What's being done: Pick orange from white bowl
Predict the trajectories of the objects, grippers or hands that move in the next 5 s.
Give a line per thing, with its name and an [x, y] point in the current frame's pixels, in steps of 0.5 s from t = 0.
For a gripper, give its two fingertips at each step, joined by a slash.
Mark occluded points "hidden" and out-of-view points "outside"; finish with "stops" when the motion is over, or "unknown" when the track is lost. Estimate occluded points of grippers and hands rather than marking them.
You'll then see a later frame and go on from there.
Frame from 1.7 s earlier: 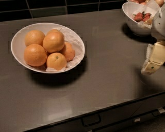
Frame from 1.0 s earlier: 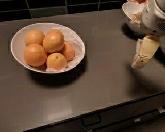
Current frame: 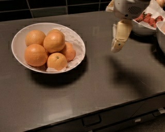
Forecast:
robot gripper: [107, 10]/[114, 51] [86, 3]/[98, 42] [76, 1]/[90, 38] [70, 1]/[85, 38] [60, 5]/[77, 42] [53, 11]/[70, 48] [49, 16]/[67, 52] [47, 19]/[66, 54] [48, 22]/[67, 54] [47, 22]/[67, 51] [47, 23]/[68, 49]

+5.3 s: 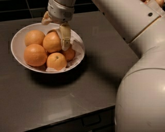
robot gripper: [44, 24]/[65, 49] [44, 29]/[63, 52] [44, 33]/[63, 55] [44, 35]/[62, 57] [44, 34]/[62, 55] [45, 33]/[63, 53] [44, 32]/[62, 53] [44, 33]/[62, 53] [44, 34]/[61, 53] [45, 34]/[61, 53] [47, 35]/[59, 52]

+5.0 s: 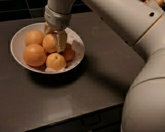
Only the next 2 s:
orange: [53, 43] [53, 43] [52, 41] [50, 35] [46, 21]
robot gripper: [47, 35]/[59, 52] [47, 35]/[59, 52] [46, 33]/[58, 50] [44, 27]/[57, 45] [38, 13]/[54, 34]

